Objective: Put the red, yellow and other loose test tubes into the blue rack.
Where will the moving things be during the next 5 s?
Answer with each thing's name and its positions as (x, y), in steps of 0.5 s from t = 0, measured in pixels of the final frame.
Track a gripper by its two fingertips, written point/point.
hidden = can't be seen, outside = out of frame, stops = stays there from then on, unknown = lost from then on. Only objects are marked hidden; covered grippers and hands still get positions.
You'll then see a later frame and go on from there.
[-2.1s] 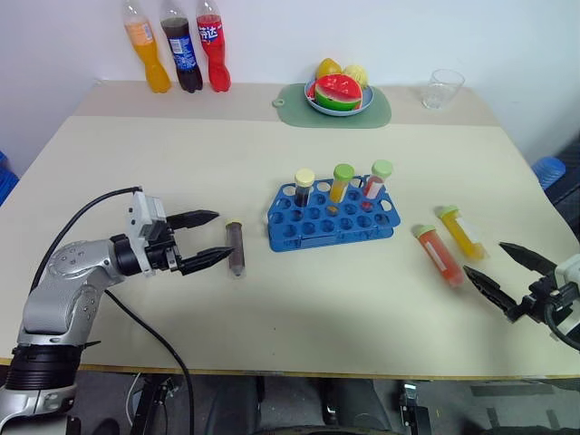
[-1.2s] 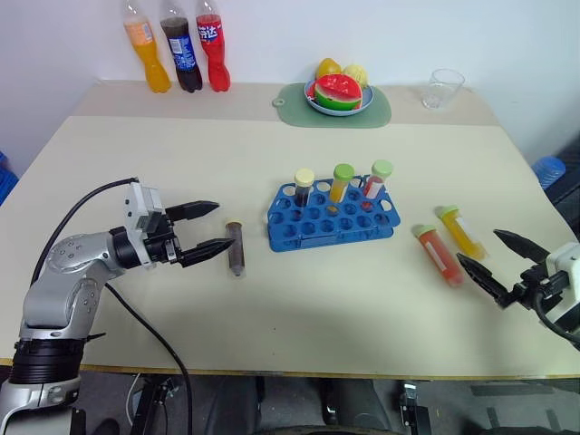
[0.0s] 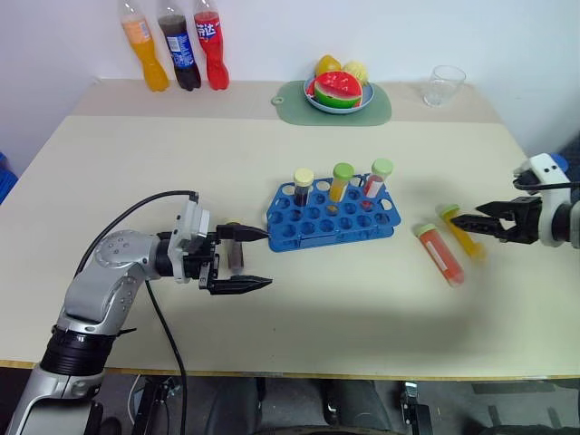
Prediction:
red test tube with green cap: (440, 256) (440, 256) (433, 254) (422, 226) (400, 184) (382, 192) (381, 193) (383, 208) stops
left gripper: (270, 236)/(273, 281) (271, 232)/(275, 277) (275, 236)/(279, 283) (274, 233)/(279, 279) (271, 227)/(278, 272) (271, 216)/(282, 257) (264, 210)/(277, 249) (270, 211)/(282, 250) (285, 233)/(289, 278) (284, 244)/(286, 290) (281, 242)/(286, 287)
right gripper: (449, 220)/(475, 208) (418, 252)/(440, 238) (413, 249)/(434, 238) (403, 219)/(422, 210) (382, 174)/(405, 165) (371, 178)/(392, 174) (372, 180)/(392, 179) (388, 212)/(427, 193) (448, 224)/(480, 209) (445, 225)/(467, 220) (447, 234)/(463, 222)

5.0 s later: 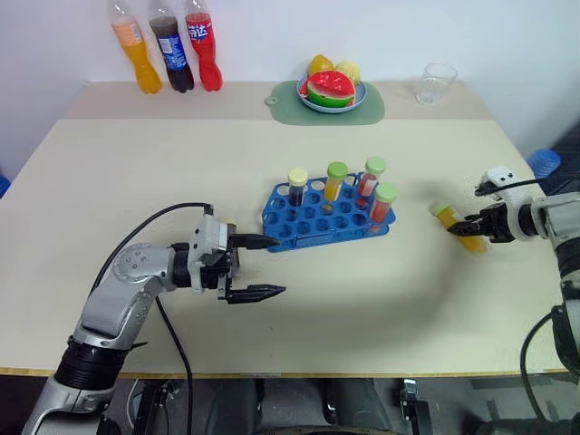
yellow test tube with green cap: (459, 228) (450, 271) (390, 234) (346, 203) (340, 198) (336, 199) (343, 212) (342, 211) (353, 213) stops
dark test tube with cream cap: (230, 248) (230, 248) (230, 248) (230, 248) (230, 248) (230, 248) (230, 248) (231, 248) (240, 245) (247, 245) (244, 206)
left gripper: (281, 243)/(286, 288) (280, 235)/(288, 278) (287, 226)/(294, 268) (281, 216)/(290, 257) (270, 216)/(282, 254) (266, 213)/(279, 250) (252, 201)/(269, 227) (238, 216)/(246, 220) (235, 223)/(255, 233) (240, 230)/(255, 232) (248, 183)/(256, 191)
right gripper: (447, 230)/(463, 218) (435, 275)/(449, 259) (377, 235)/(396, 221) (333, 203)/(354, 193) (328, 196)/(349, 190) (323, 198)/(345, 189) (333, 223)/(360, 200) (364, 276)/(380, 239) (365, 294)/(373, 252) (365, 300)/(371, 256) (361, 282)/(373, 242)

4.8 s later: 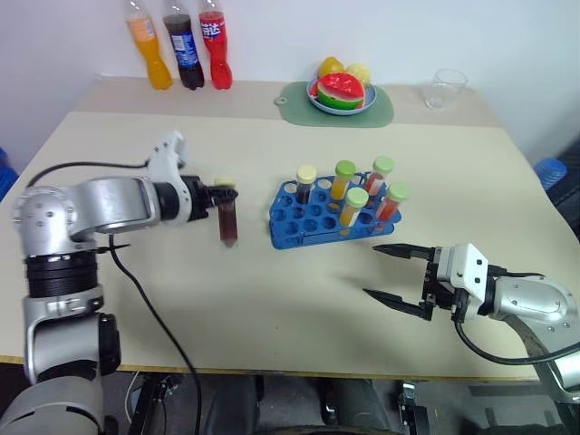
dark test tube with cream cap: (227, 211) (280, 195) (314, 198) (318, 201) (315, 202) (313, 203) (312, 204) (309, 207) (310, 211) (312, 215) (314, 217)
left gripper: (230, 188)/(238, 194) (283, 171)/(292, 185) (319, 179)/(327, 195) (324, 182)/(332, 199) (319, 184)/(328, 201) (315, 185)/(324, 202) (312, 185)/(322, 203) (309, 191)/(318, 208) (299, 196)/(310, 218) (288, 201)/(302, 228) (268, 211)/(281, 245)
right gripper: (362, 289)/(372, 247) (358, 266)/(375, 232) (373, 282)/(397, 252) (379, 287)/(406, 259) (379, 283)/(406, 255) (377, 280)/(404, 252) (373, 278)/(400, 250) (372, 278)/(398, 250) (375, 277)/(401, 249) (380, 275)/(405, 248) (391, 276)/(416, 249)

